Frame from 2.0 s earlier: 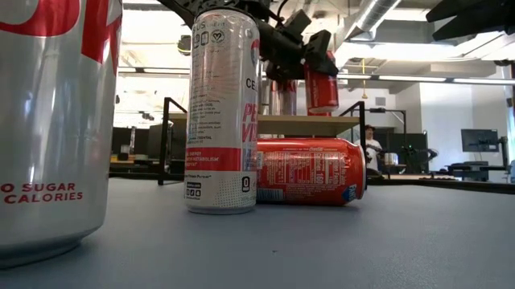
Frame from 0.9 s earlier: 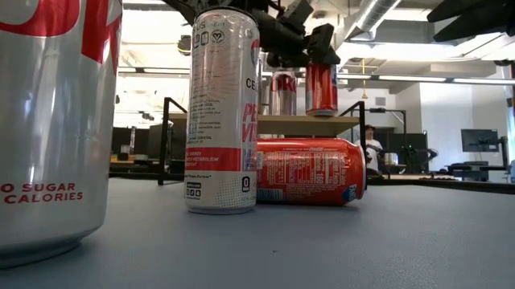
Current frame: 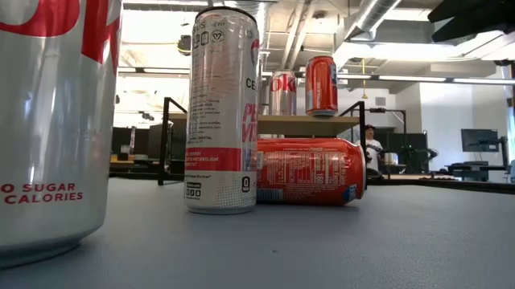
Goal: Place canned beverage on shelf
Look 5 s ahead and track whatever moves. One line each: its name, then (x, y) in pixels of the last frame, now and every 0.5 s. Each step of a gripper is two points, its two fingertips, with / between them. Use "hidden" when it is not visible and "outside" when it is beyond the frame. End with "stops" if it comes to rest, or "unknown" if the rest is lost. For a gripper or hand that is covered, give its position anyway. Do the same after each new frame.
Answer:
robot's right gripper: (430, 19)/(432, 35) (379, 33)/(384, 39) (351, 45)/(352, 45) (334, 64)/(334, 64) (328, 71)/(328, 71) (318, 83)/(318, 83) (312, 79)/(312, 79) (319, 2)/(319, 2) (326, 39)/(328, 30) (316, 56)/(321, 54) (320, 63)/(325, 65)

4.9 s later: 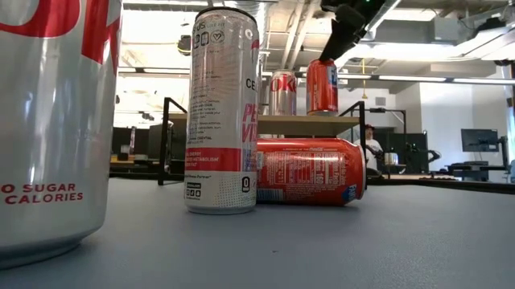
robot's right gripper: (320, 61)/(323, 63) (317, 69)/(321, 72) (313, 78)/(320, 81) (320, 75)/(336, 76) (315, 82)/(335, 80) (313, 83)/(334, 81) (310, 83)/(332, 80) (307, 69)/(329, 67) (342, 41)/(350, 40) (329, 58)/(330, 58) (321, 74)/(321, 74)

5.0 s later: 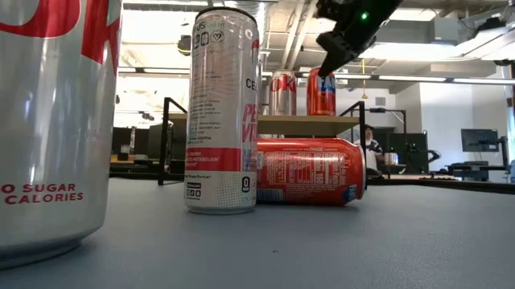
robot's right gripper: (321, 74)/(321, 74) (319, 75)/(319, 75) (316, 74)/(316, 74) (307, 48)/(307, 48) outside outside outside (364, 8)/(364, 8) (330, 49)/(330, 49) (313, 74)/(313, 74) (312, 73)/(312, 73)

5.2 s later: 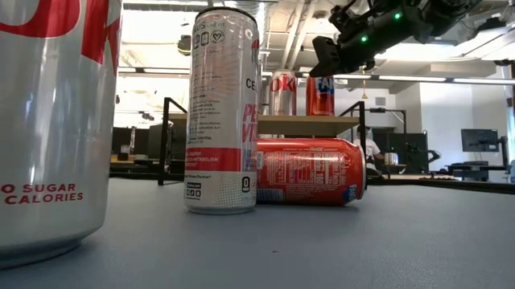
robot's right gripper: (313, 74)/(313, 74) (316, 78)/(316, 78) (317, 79)/(317, 79) (318, 81)/(318, 81) (313, 88)/(313, 88) (311, 94)/(311, 94) (313, 95)/(313, 95) (309, 89)/(309, 89) (322, 88)/(322, 88) (328, 94)/(328, 94) (320, 70)/(320, 70)

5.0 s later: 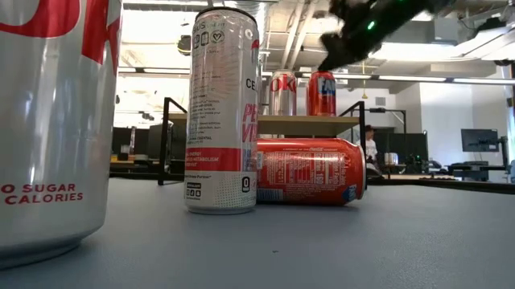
blue and silver Red Bull can: hidden hidden hidden hidden hidden hidden hidden (513, 68) (512, 79) (502, 87) (411, 63)
robot's right gripper: (320, 70)/(320, 70) outside outside/(472, 7) outside outside outside outside outside outside outside/(503, 60) (411, 23)/(399, 32)

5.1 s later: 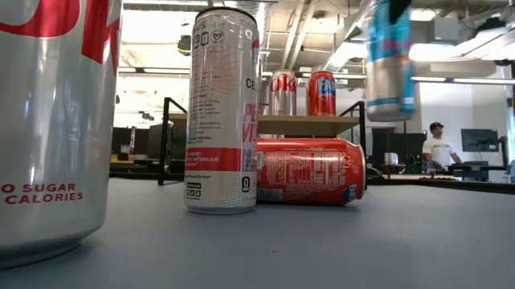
blue and silver Red Bull can: (389, 56) (294, 70) (287, 70) (289, 71) (295, 83) (303, 76) (294, 79) (299, 84) stops
robot's right gripper: (390, 27)/(381, 35) (301, 43)/(300, 47) (289, 44)/(290, 46) (297, 51)/(298, 53) (299, 65)/(299, 66) (295, 56)/(296, 59) (293, 55)/(295, 58) (291, 63)/(293, 65) (296, 62)/(298, 64) (295, 62)/(298, 65) (292, 58)/(295, 61)

